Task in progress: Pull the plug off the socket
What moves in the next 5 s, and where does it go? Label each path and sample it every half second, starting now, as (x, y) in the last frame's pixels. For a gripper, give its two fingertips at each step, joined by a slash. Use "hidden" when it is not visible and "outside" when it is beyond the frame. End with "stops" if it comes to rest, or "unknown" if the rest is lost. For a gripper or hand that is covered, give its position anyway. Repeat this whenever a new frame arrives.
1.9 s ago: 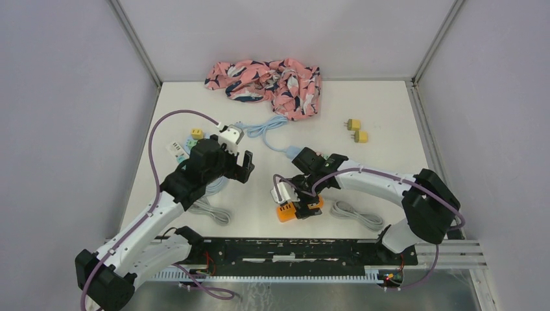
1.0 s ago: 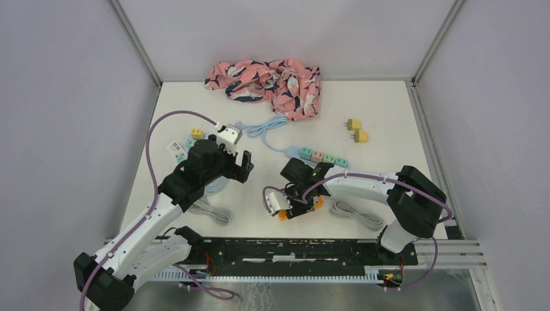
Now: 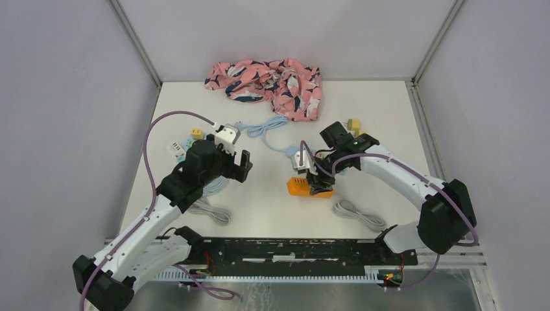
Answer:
orange power strip: (310, 188) (326, 168) (345, 151) (362, 137) (379, 122) (385, 115) stops
robot's left gripper: (229, 153)/(251, 164) (229, 153)/(251, 164) (229, 153)/(251, 164) (228, 151)/(251, 162) (228, 151)/(251, 162) (228, 151)/(250, 162) (228, 151)/(251, 162) (234, 157)/(256, 163) (218, 172)/(240, 164) (210, 174)/(232, 165) (209, 176)/(231, 168)
robot's right gripper: (310, 193)/(306, 180) (325, 171)/(325, 158) (343, 153)/(348, 142) (374, 116)/(383, 109) (381, 111)/(391, 106) (378, 112)/(395, 105) (361, 96)/(377, 88) (329, 138)/(337, 127) (328, 138)/(335, 126) (327, 139)/(333, 128) (326, 142)/(331, 130)

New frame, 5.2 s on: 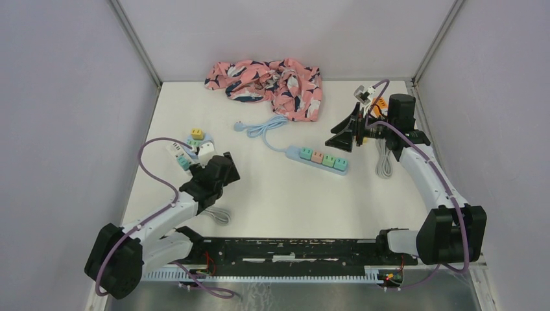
round blue socket: (198, 144) (198, 144) (202, 147) (224, 150) (252, 157) (284, 168) (311, 184) stops
yellow plug: (197, 134) (198, 134) (201, 136) (223, 138) (253, 145) (288, 157) (317, 175) (321, 179) stops
green plug: (192, 144) (194, 145) (199, 148) hidden hidden hidden (306, 182) stops
coiled light blue cable: hidden hidden hidden (237, 185) (255, 191) (273, 197) hidden (284, 213) stops
robot's left gripper: (209, 177)/(231, 169) (217, 175)/(227, 172) (226, 174)/(232, 172) (243, 178)/(249, 177) (264, 188)/(270, 188) (283, 203)/(287, 207) (288, 219)/(291, 229) (286, 200)/(295, 221) (280, 188)/(294, 209) (294, 200)/(308, 214) (306, 208)/(317, 215)

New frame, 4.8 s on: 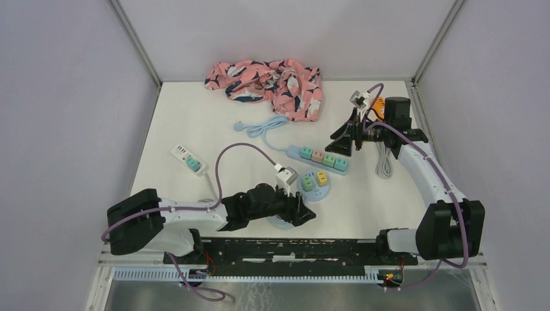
round blue socket: (315, 186) (315, 186) (315, 186) (307, 183) (305, 183) (305, 183) (305, 183) (305, 183) (304, 184) (304, 184) (304, 190)
green plug: (308, 183) (308, 183) (308, 182) (300, 177) (298, 176) (298, 176) (298, 176) (298, 177) (298, 178) (297, 178) (297, 185)
coiled light blue cable: (282, 215) (282, 215) hidden (260, 186) (260, 188) (260, 189) (260, 189) (260, 189) (260, 189) (260, 189) (263, 197)
robot's left gripper: (303, 205)/(315, 214) (308, 213)/(316, 218) (299, 225)/(301, 226) (274, 205)/(276, 207) (269, 185)/(287, 196) (268, 185)/(287, 197) (269, 183)/(287, 195) (269, 183)/(287, 194) (271, 183)/(288, 193) (267, 182)/(285, 193) (269, 188)/(283, 204)
robot's right gripper: (326, 148)/(331, 136) (326, 148)/(331, 136) (326, 148)/(331, 136) (326, 148)/(331, 136) (326, 149)/(332, 137) (326, 152)/(331, 138) (319, 177)/(318, 156) (314, 194)/(310, 172) (314, 195)/(311, 176) (311, 187)/(310, 176) (312, 192)/(308, 182)

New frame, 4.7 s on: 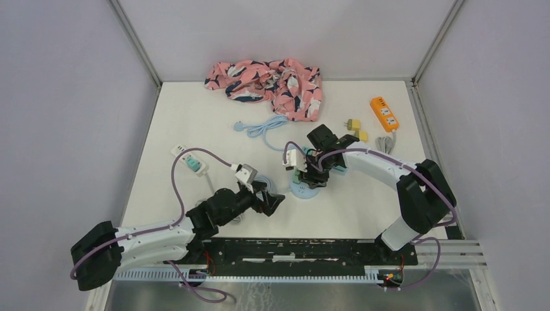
round blue socket: (304, 184) (304, 195) (304, 204) stops
green plug: (297, 178) (296, 191) (296, 202) (296, 201) (296, 200) (296, 199) stops
coiled light blue cable: (260, 189) (265, 204) (270, 217) stops
robot's left gripper: (267, 184)/(284, 195) (271, 193)/(283, 213) (279, 193)/(289, 214) (293, 190)/(301, 209) (298, 195)/(302, 205) stops
robot's right gripper: (310, 186)/(310, 176) (314, 199)/(308, 189) (313, 204)/(305, 194) (313, 204)/(305, 195) (313, 204)/(306, 194) (313, 202)/(306, 189) (312, 202)/(304, 182) (312, 201)/(305, 183) (309, 198)/(306, 191) (308, 199)/(305, 190) (309, 195)/(307, 186)

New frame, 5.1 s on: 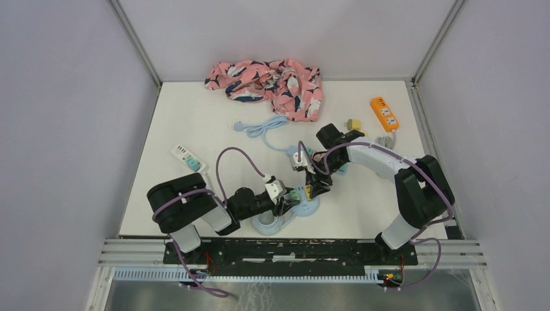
yellow plug: (310, 192) (310, 192) (310, 192) (310, 192) (310, 189) (310, 189) (310, 188) (309, 184) (317, 169) (342, 149) (355, 147)
robot's left gripper: (296, 192)/(300, 201) (296, 191)/(300, 200) (296, 192)/(301, 201) (296, 190)/(301, 199) (296, 190)/(301, 199) (297, 190)/(301, 199) (297, 188)/(302, 197) (299, 189)/(304, 197) (296, 188)/(304, 201) (290, 180)/(301, 196) (280, 180)/(294, 196)
robot's right gripper: (309, 196)/(306, 187) (309, 193)/(307, 185) (309, 197)/(306, 188) (308, 196)/(305, 187) (308, 195)/(306, 186) (307, 197)/(305, 187) (306, 192)/(305, 183) (304, 189)/(302, 180) (313, 172)/(313, 163) (341, 141)/(346, 137) (356, 140)/(364, 143)

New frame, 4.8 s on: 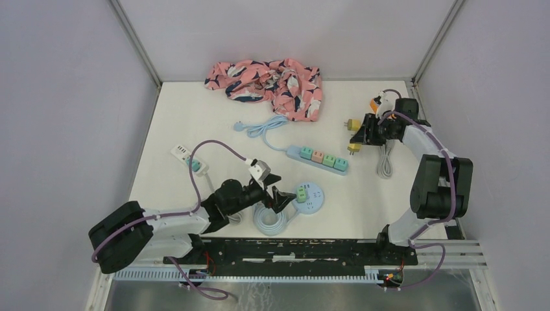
robot's left gripper: (282, 178)/(296, 194) (278, 180)/(292, 196) (275, 181)/(289, 196) (276, 182)/(290, 195) (276, 181)/(289, 195) (275, 186)/(288, 199) (274, 187)/(287, 200) (275, 188)/(285, 198) (275, 183)/(287, 191) (277, 183)/(288, 185) (282, 183)/(292, 183)
robot's right gripper: (352, 141)/(359, 142) (360, 145)/(370, 150) (362, 136)/(373, 141) (347, 137)/(358, 125) (321, 186)/(318, 163) (312, 205)/(305, 180) (302, 206)/(297, 184) (301, 201)/(299, 190) (303, 197)/(300, 186) (305, 199)/(302, 188) (309, 203)/(304, 192)

